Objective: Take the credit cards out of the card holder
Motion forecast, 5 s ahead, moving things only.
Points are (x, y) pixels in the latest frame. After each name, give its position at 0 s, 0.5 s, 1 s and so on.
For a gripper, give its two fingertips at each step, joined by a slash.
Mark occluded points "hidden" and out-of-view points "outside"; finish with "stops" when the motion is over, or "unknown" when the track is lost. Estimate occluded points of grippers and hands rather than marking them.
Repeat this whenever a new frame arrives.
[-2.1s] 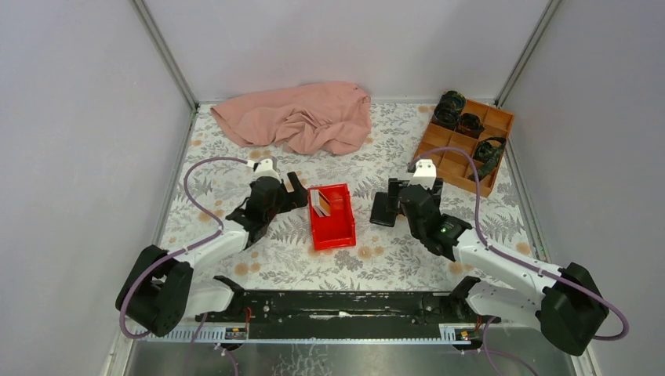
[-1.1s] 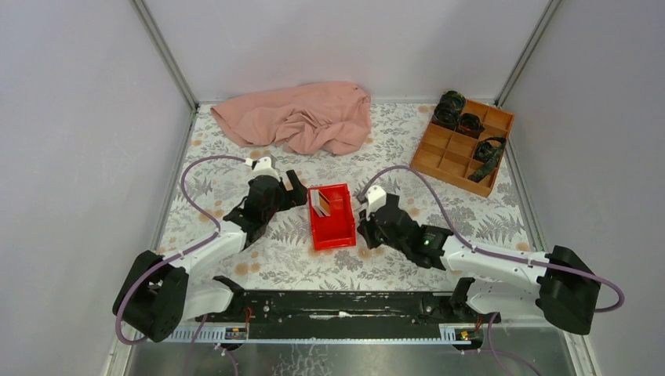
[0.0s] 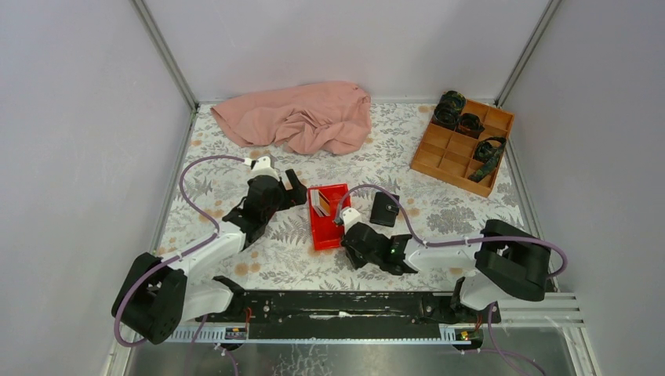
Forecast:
red plastic bin with cards: (330, 216) (329, 209) (327, 202) (322, 190) (317, 180) (316, 173) stops
robot's left gripper: (282, 193)/(305, 188) (281, 193)/(305, 188) (276, 190)/(299, 184) (273, 189)/(297, 183) (272, 189)/(296, 183) (272, 189)/(296, 183) (275, 191)/(299, 187) (306, 204)/(330, 207) stops
robot's right gripper: (348, 254)/(348, 254) (342, 248)/(342, 248) (336, 237)/(336, 237) (328, 223)/(328, 223) (319, 212)/(319, 212) (322, 209)/(322, 209) (343, 206)/(362, 198) (385, 198)/(403, 196) (387, 211)/(397, 210) (385, 219)/(385, 219) (380, 222)/(394, 220)

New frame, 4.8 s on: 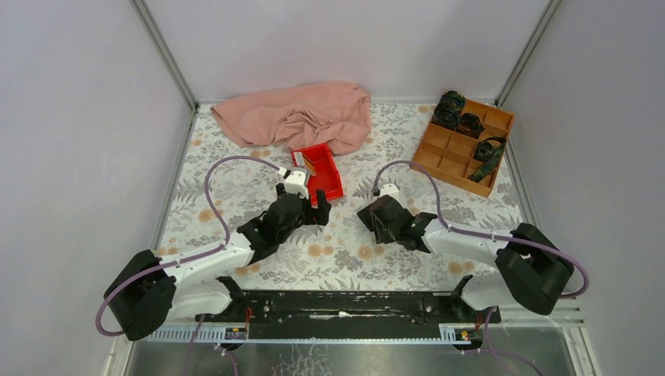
black card holder: (374, 215) (374, 215) (375, 216) (373, 228) stops
robot's left gripper: (306, 201)/(330, 205) (305, 199)/(330, 203) (304, 196)/(328, 200) (304, 199)/(329, 203) (332, 210)/(335, 211) (364, 226)/(364, 226) (369, 233)/(369, 233) stops
robot's right gripper: (377, 232)/(387, 230) (389, 204)/(389, 204) (383, 196)/(383, 196) (366, 213)/(366, 213) (369, 210)/(378, 207) (387, 227)/(390, 226) (383, 227)/(388, 226) (373, 233)/(383, 229) (372, 234)/(384, 229) (378, 225)/(378, 225) (380, 226)/(380, 226)

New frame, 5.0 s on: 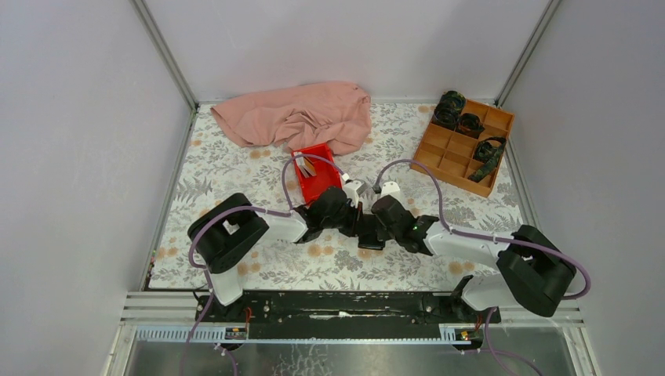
black card holder: (372, 232) (372, 232) (372, 232) (372, 232) (371, 232) (370, 232) (369, 231) (366, 231) (364, 231) (363, 230) (359, 228)
robot's left gripper: (370, 230)/(370, 230) (370, 230)/(370, 230) (367, 229)/(367, 229) (365, 228)/(365, 228) (365, 228)/(365, 228) (365, 227)/(365, 227) (365, 227)/(365, 227) (363, 224)/(363, 224) (356, 213)/(356, 213) (346, 206)/(347, 206) (338, 201)/(338, 201)
robot's right gripper: (381, 226)/(381, 226) (393, 230)/(402, 229) (392, 227)/(408, 226) (379, 226)/(393, 224) (374, 228)/(388, 227) (375, 233)/(388, 232) (375, 232)/(383, 231) (376, 231)/(378, 231) (366, 221)/(368, 221) (351, 220)/(355, 219) (340, 223)/(344, 222)

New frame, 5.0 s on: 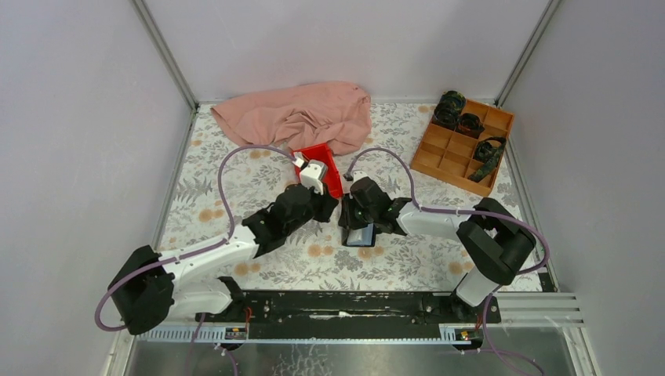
robot's left gripper: (338, 201)/(338, 201) (338, 204)/(338, 205) (336, 208)/(336, 208) (327, 204)/(328, 205) (333, 210)/(335, 211) (338, 230)/(338, 230) (333, 238)/(333, 238) (336, 227)/(336, 227) (326, 216)/(326, 216) (328, 218)/(328, 218) (332, 230)/(332, 230)
robot's right gripper: (340, 223)/(344, 222) (341, 227)/(345, 226) (339, 226)/(345, 224) (326, 249)/(335, 245) (330, 236)/(342, 230) (353, 229)/(366, 224) (356, 231)/(368, 226) (351, 236)/(362, 232) (341, 236)/(351, 232) (339, 236)/(348, 233) (351, 227)/(363, 223)

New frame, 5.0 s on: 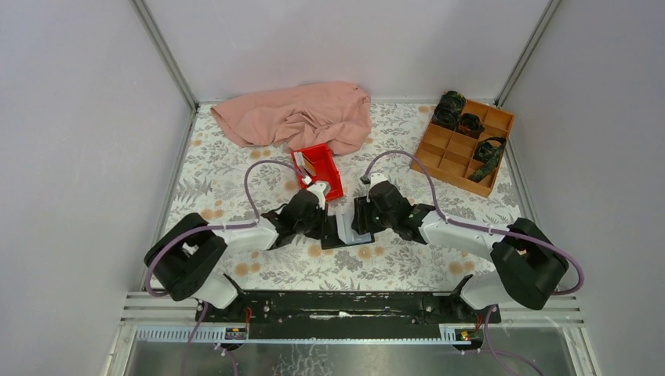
robot's right gripper: (353, 226)/(365, 222) (352, 230)/(366, 227) (357, 231)/(371, 228) (361, 232)/(377, 228) (361, 233)/(376, 229) (360, 231)/(375, 228) (362, 229)/(377, 226) (357, 232)/(372, 229) (353, 234)/(367, 230) (339, 231)/(353, 227) (338, 232)/(352, 228)

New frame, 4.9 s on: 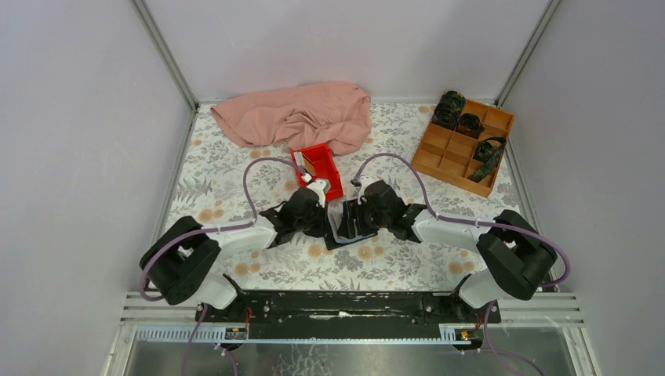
robot's left gripper: (332, 229)/(332, 229) (322, 221)/(322, 221) (331, 214)/(331, 214) (335, 217)/(335, 217) (338, 221)/(338, 221) (333, 231)/(333, 231) stops
robot's right gripper: (338, 232)/(352, 228) (341, 232)/(354, 228) (344, 233)/(358, 228) (346, 231)/(361, 227) (357, 220)/(372, 216) (350, 228)/(363, 224) (345, 230)/(356, 227) (346, 232)/(356, 230) (345, 233)/(354, 232) (344, 232)/(352, 231) (342, 228)/(350, 227)

